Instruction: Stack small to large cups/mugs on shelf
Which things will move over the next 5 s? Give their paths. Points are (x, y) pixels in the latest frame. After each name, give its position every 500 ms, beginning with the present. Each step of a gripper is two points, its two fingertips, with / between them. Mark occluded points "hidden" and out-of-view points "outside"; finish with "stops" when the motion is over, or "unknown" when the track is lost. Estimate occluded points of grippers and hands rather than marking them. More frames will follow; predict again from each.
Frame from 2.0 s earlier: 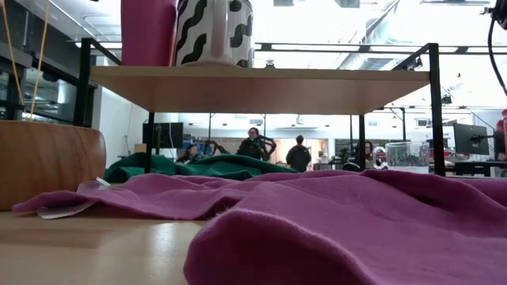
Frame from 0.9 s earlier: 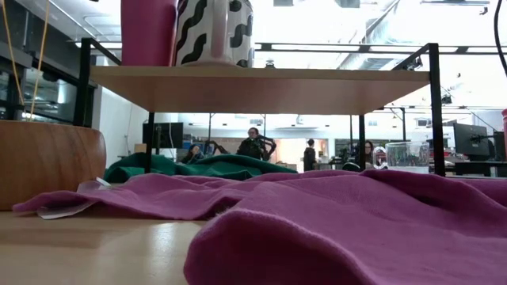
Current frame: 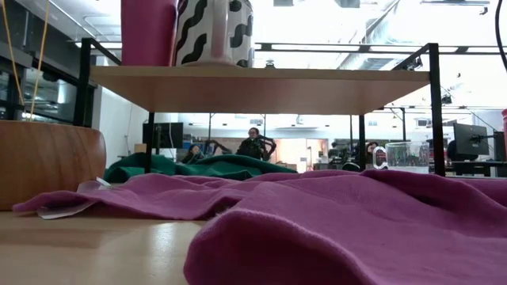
light blue cup: hidden hidden hidden hidden hidden hidden hidden hidden (306, 12) (290, 21) (295, 35)
robot's right gripper: outside outside outside outside outside outside outside outside (330, 10)/(330, 10) (308, 23)/(308, 23) (311, 34)/(311, 34)

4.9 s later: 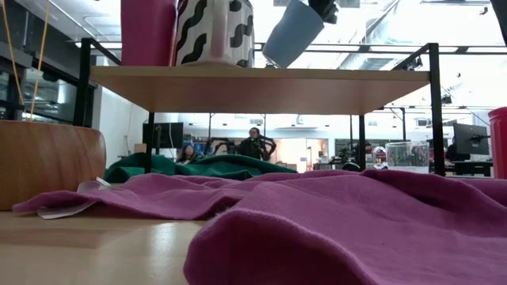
light blue cup: (293, 34) (302, 40) (302, 44) (298, 51) (295, 51) (295, 51) (297, 53) (290, 54) (279, 57) stops
robot's right gripper: (309, 31)/(309, 31) (316, 41)/(316, 41) (315, 46)/(315, 46) (310, 53)/(310, 53) (307, 52)/(307, 52) (307, 53)/(307, 53) (307, 53)/(307, 54) (299, 50)/(300, 53) (284, 45)/(285, 49) (285, 47)/(286, 51) outside

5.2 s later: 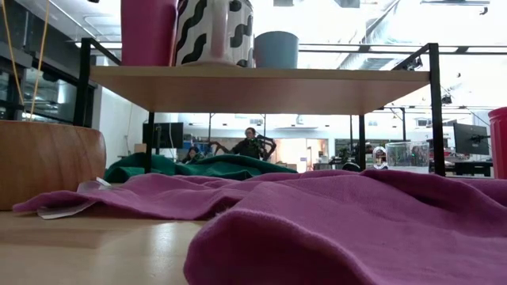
red mug: (502, 144) (502, 144) (502, 144) (502, 144) (502, 144) (502, 144) (502, 144) (502, 144) (503, 143) (501, 128) (474, 65)

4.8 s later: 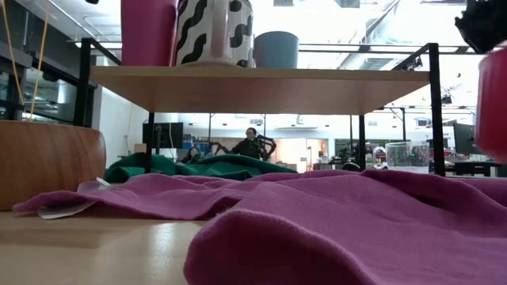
red mug: (497, 106) (440, 2) (382, 2) (350, 5) (333, 17) (317, 24) (307, 28) (298, 29) (296, 29) (294, 30) (302, 30)
robot's right gripper: outside outside outside outside (343, 14)/(343, 14) (324, 23)/(324, 23) (318, 32)/(318, 32) (309, 33)/(309, 33) (307, 44)/(307, 44) (305, 37)/(305, 37) (312, 35)/(312, 35)

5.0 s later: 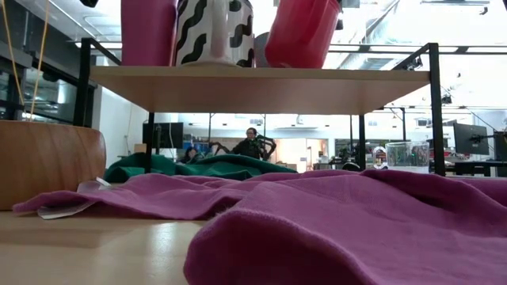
red mug: (302, 30) (302, 30) (301, 32) (298, 32) (292, 34) (289, 35) stops
robot's right gripper: (312, 35)/(312, 35) (312, 35)/(312, 35) (309, 38)/(310, 39) (304, 36)/(305, 38) (304, 32)/(305, 35) (299, 28)/(300, 34) (297, 28)/(299, 34) outside outside outside outside

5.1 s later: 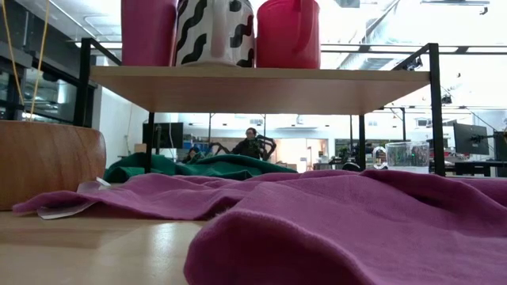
robot's right gripper: outside (406, 17)/(407, 23) (413, 65)/(415, 71) (430, 78)/(430, 79) (447, 84)/(449, 85) (445, 98)/(454, 101) (435, 112)/(444, 113) (420, 117)/(431, 119) (415, 133)/(424, 134) (412, 139)/(422, 140) (417, 155)/(427, 156)

